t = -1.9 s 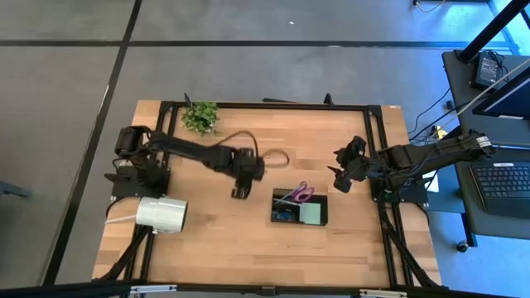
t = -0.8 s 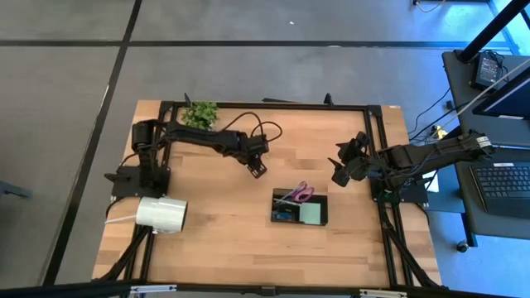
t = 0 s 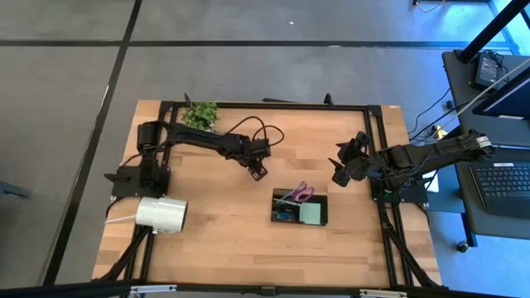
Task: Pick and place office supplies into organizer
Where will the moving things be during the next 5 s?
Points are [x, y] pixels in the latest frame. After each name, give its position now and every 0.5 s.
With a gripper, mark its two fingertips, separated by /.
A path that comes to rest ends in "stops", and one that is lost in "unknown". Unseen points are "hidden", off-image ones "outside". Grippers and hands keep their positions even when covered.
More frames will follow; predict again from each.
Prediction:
robot's left gripper: [252, 160]/[257, 166] [250, 164]/[254, 169] [249, 166]/[253, 170] [249, 167]/[252, 170] [250, 167]/[251, 169] [254, 169]/[255, 171] [266, 187]/[266, 190] [273, 200]/[272, 203] [281, 213]/[281, 216] [281, 212]/[281, 214] [281, 209]/[281, 214]

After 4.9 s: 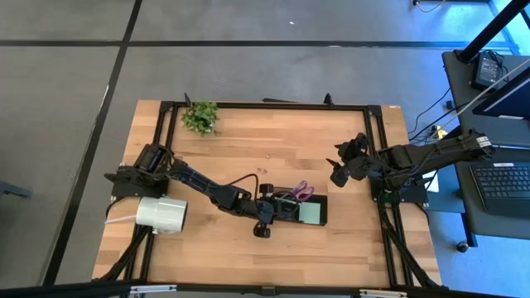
robot's left gripper: [281, 209]/[281, 214] [274, 212]/[274, 218] [255, 184]/[256, 190] [255, 153]/[259, 157] [260, 162]/[264, 166] [261, 166]/[265, 172] [257, 164]/[262, 169] [256, 166]/[261, 170] [254, 167]/[258, 172] stops

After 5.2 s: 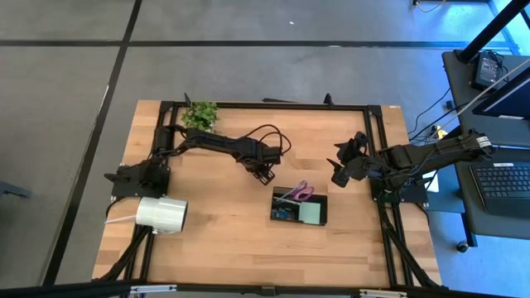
robot's left gripper: [252, 170]/[256, 175] [254, 171]/[257, 174] [255, 170]/[256, 172] [255, 169]/[257, 171] [259, 165]/[260, 167] [264, 190]/[264, 193] [276, 211]/[276, 214] [281, 211]/[281, 214] [280, 208]/[281, 211] [280, 207]/[280, 212] [263, 203]/[263, 209]

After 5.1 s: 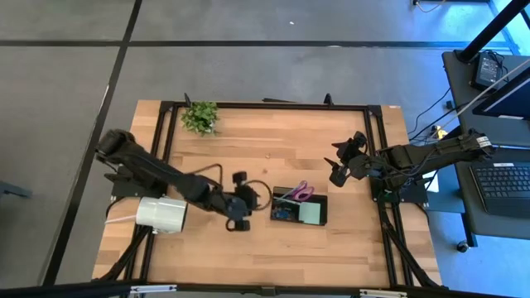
robot's left gripper: [261, 198]/[261, 204] [256, 166]/[259, 172] [264, 159]/[268, 163] [267, 165]/[272, 169] [263, 166]/[267, 171] [262, 168]/[266, 173] [263, 168]/[267, 173] [263, 170]/[266, 173] [263, 171]/[264, 173] [262, 172]/[263, 173] [263, 167]/[264, 168]

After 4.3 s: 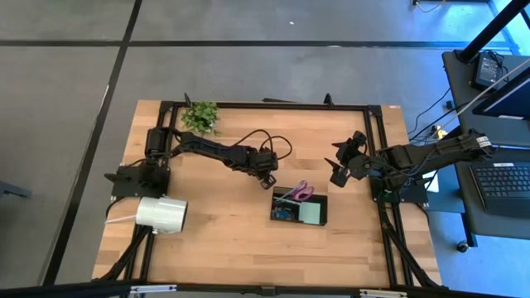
robot's left gripper: [263, 171]/[264, 172] [265, 168]/[266, 169] [263, 175]/[264, 177] [274, 212]/[274, 214] [284, 215]/[284, 217] [283, 209]/[284, 211] [282, 208]/[283, 213] [266, 203]/[266, 209] [259, 160]/[261, 165] [261, 152]/[264, 155] [265, 148]/[269, 154]

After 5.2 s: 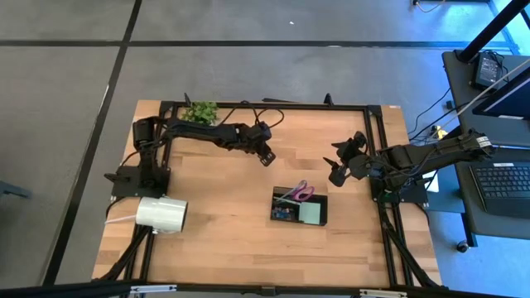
small silver clip: hidden hidden hidden hidden hidden hidden hidden hidden [281, 185] [287, 200] [291, 210]
robot's left gripper: [265, 145]/[270, 151] [265, 148]/[270, 153] [265, 154]/[270, 160] [264, 157]/[270, 162] [264, 158]/[268, 162] [265, 159]/[267, 162] [265, 159]/[267, 161] [263, 154]/[264, 155] [270, 164]/[271, 166] [285, 203]/[285, 206] [288, 209]/[288, 212]

